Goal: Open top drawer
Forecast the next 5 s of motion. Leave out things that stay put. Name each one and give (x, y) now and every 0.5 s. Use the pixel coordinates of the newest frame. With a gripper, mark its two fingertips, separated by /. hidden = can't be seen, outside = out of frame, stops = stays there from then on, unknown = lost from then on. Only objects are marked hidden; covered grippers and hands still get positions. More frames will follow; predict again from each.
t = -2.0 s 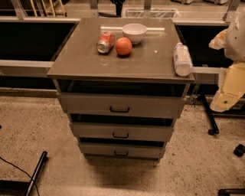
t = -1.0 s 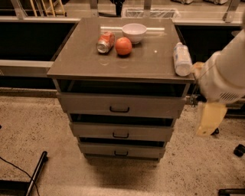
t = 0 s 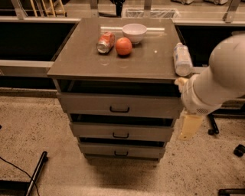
robot gripper with yellow fingers: (175, 82)/(183, 139) (170, 92)/(173, 142) (171, 95)/(175, 145) (170, 93)/(177, 139) (169, 91)/(178, 134) (168, 90)/(180, 130) (167, 91)/(176, 128) (163, 93)/(171, 126) (162, 94)/(165, 119) (161, 100)/(163, 118) (161, 102)/(163, 117)

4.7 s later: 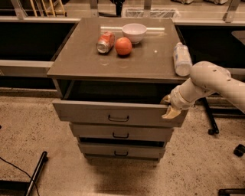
gray top drawer: (120, 105) (120, 105) (120, 105) (120, 105) (120, 107) (119, 112) (119, 116) stops
robot gripper with yellow fingers: (161, 102)/(163, 117) (161, 99)/(165, 120) (161, 91)/(171, 129) (160, 99)/(169, 132) (160, 106)/(169, 134) (160, 112)/(169, 137) (160, 119)/(170, 140) (160, 113)/(173, 137) (161, 112)/(168, 125) (160, 115)/(162, 118) (155, 122)/(157, 126)

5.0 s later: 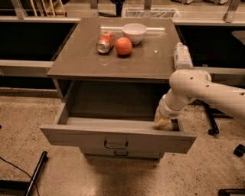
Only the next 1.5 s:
gray top drawer: (119, 116) (119, 119) (118, 123) (118, 126)
robot gripper with yellow fingers: (155, 122)/(157, 126) (156, 118)/(164, 136) (156, 113)/(167, 144) (157, 108)/(168, 149)

